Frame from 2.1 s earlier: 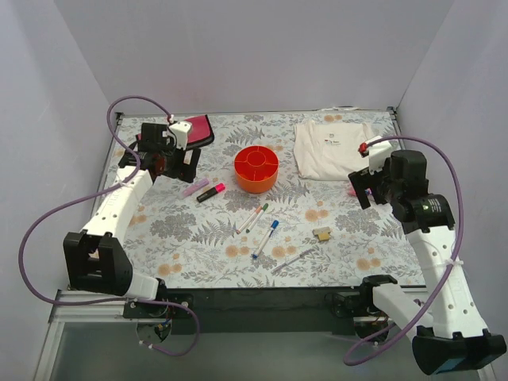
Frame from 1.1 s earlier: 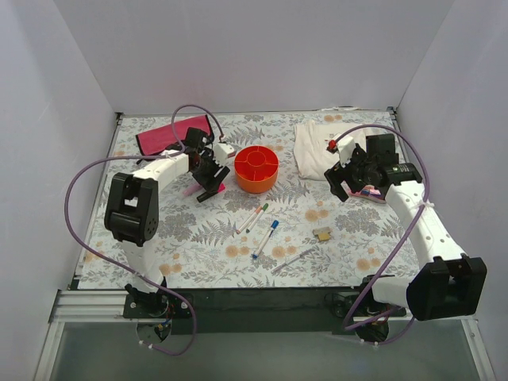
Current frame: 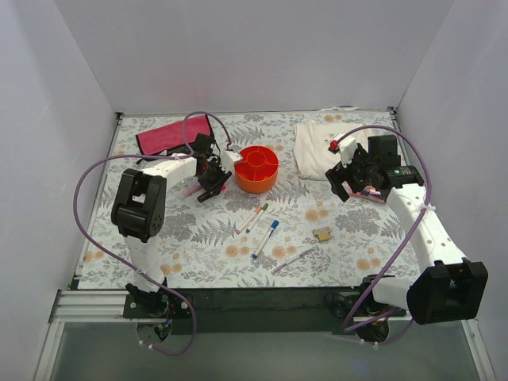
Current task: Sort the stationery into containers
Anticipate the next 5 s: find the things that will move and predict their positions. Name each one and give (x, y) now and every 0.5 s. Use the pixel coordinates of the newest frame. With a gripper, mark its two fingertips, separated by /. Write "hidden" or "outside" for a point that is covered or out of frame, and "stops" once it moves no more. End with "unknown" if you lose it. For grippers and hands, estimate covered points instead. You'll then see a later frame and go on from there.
pink and black highlighter: (211, 192) (217, 166) (231, 133) (248, 135) (250, 143) (249, 153) stops
lilac highlighter: (195, 188) (195, 188) (195, 188) (195, 188) (195, 188) (195, 188) (195, 188) (195, 188) (195, 188) (197, 170) (211, 142)
robot's left gripper: (216, 189)/(219, 193) (216, 168)/(221, 172) (236, 134)/(241, 138) (250, 125)/(255, 128) (253, 136)/(257, 139) (247, 135)/(262, 143) (204, 116)/(221, 133) (191, 182)/(204, 197) (194, 180)/(204, 191) (199, 185)/(201, 188) (214, 128)/(218, 132)
robot's right gripper: (333, 190)/(351, 172) (333, 190)/(351, 173) (334, 188)/(353, 172) (337, 186)/(356, 170) (338, 186)/(357, 170) (337, 187)/(357, 171) (333, 198)/(352, 182) (332, 200)/(350, 184) (332, 207)/(350, 191) stops

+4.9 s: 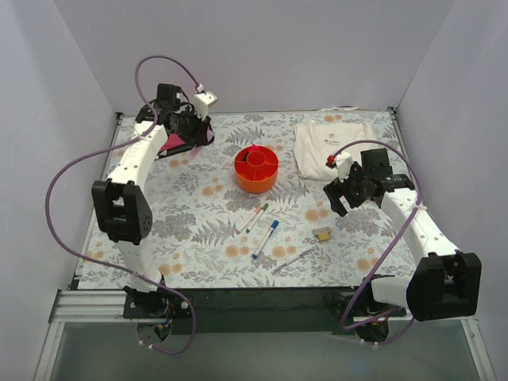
lilac highlighter: (200, 145) (242, 131) (249, 131) (251, 137) (250, 143) (249, 149) stops
robot's left gripper: (204, 141)/(208, 144) (243, 125)/(247, 128) (251, 123)/(255, 126) (252, 132)/(256, 135) (241, 128)/(258, 137) (220, 135)/(236, 148) (232, 202)/(240, 207) (234, 210)/(243, 214) (243, 217)/(251, 222) (254, 216)/(259, 219) (254, 217)/(256, 219)
robot's right gripper: (333, 208)/(351, 192) (334, 206)/(352, 190) (335, 211)/(354, 195) (335, 211)/(353, 195) (335, 212)/(353, 196) (335, 212)/(354, 196) (336, 212)/(354, 196) (328, 214)/(347, 201) (324, 212)/(343, 201) (326, 217)/(345, 206) (326, 217)/(345, 206)

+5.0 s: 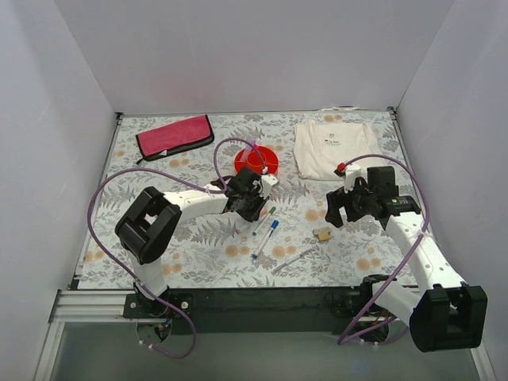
white marker with orange cap: (254, 221) (256, 206) (265, 155) (270, 143) (274, 136) (277, 132) (276, 140) (274, 146) (269, 149) (262, 151) (262, 151)
robot's left gripper: (254, 217)/(256, 219) (249, 216)/(251, 218) (267, 148)/(270, 150) (269, 141)/(271, 143) (276, 128)/(279, 130) (280, 121)/(282, 122) (280, 136)/(282, 137) (275, 142)/(279, 145) (269, 129)/(277, 135) (246, 192)/(252, 198) (247, 218)/(253, 223)

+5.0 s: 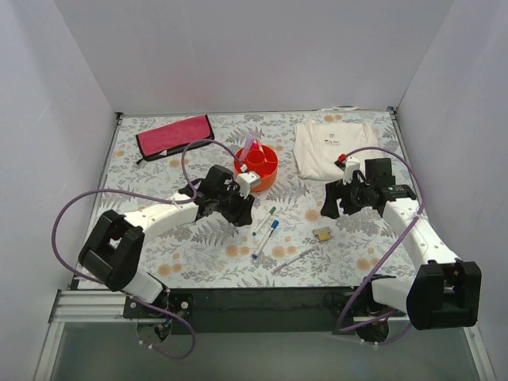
white marker with green cap: (264, 221) (264, 221) (267, 221) (277, 214) (280, 192) (271, 134) (282, 133) (280, 132) (280, 142) (276, 144) (274, 144)
robot's left gripper: (246, 217)/(252, 222) (253, 222)/(258, 227) (264, 221)/(269, 225) (274, 214)/(277, 217) (275, 198)/(277, 201) (270, 136)/(273, 138) (282, 134)/(285, 136) (279, 131)/(281, 133) (278, 141)/(280, 143) (274, 143)/(277, 144) (272, 143)/(275, 145)
robot's right gripper: (322, 212)/(339, 204) (301, 237)/(308, 219) (304, 237)/(309, 217) (307, 236)/(313, 214) (310, 234)/(316, 213) (312, 232)/(320, 212) (313, 227)/(321, 208) (313, 225)/(322, 206) (313, 202)/(327, 187) stops

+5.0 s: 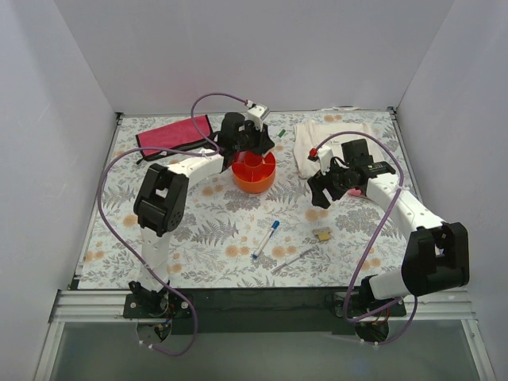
white marker with green cap: (274, 144) (274, 144) (276, 137) (278, 137) (277, 137) (273, 138) (267, 149) (264, 152) stops
robot's left gripper: (272, 143)/(275, 145) (271, 141)/(274, 143) (274, 136)/(276, 138) (276, 137)/(278, 138) (278, 137)/(280, 138) (273, 135)/(275, 137) (266, 143)/(274, 147) (254, 132)/(266, 140) (255, 211)/(264, 217) (267, 226)/(275, 232) (276, 228)/(281, 233)
robot's right gripper: (313, 202)/(326, 188) (312, 201)/(326, 187) (304, 171)/(316, 162) (301, 136)/(301, 136) (284, 127)/(284, 127) (283, 129)/(283, 129) (287, 132)/(288, 132) (302, 146)/(304, 145) (319, 161)/(321, 160) (327, 172)/(329, 171) (329, 171)/(331, 170)

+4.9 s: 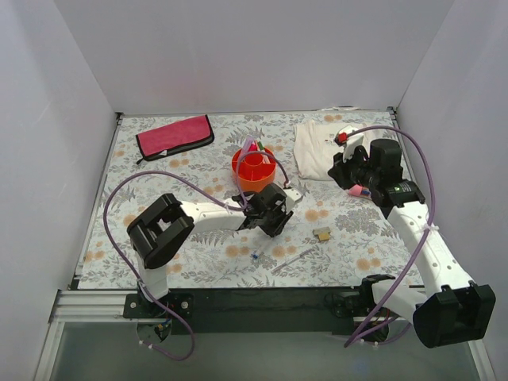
white marker with blue cap: (268, 241) (269, 199) (270, 156) (270, 128) (269, 129) (269, 145) (260, 148) (260, 148) (260, 148) (260, 148) hidden
thin purple pen: (293, 260) (293, 260) (293, 260) (293, 260) (293, 260) (293, 260) (293, 260) (293, 260) (293, 260) (288, 247) (274, 197)
robot's left gripper: (277, 228)/(281, 232) (290, 195)/(292, 197) (281, 100)/(284, 102) (274, 116)/(277, 117) (273, 116)/(276, 118) (270, 127)/(278, 131) (242, 87)/(266, 96) (166, 147)/(197, 147) (160, 158)/(190, 156) (159, 157)/(188, 155) (155, 157)/(185, 154)
robot's right gripper: (329, 171)/(331, 170) (335, 174)/(337, 172) (338, 171)/(340, 170) (339, 166)/(341, 165) (338, 164)/(340, 162) (335, 164)/(338, 162) (305, 190)/(311, 177) (278, 250)/(270, 237) (289, 269)/(281, 260) (280, 260)/(280, 260) (267, 219)/(267, 219)

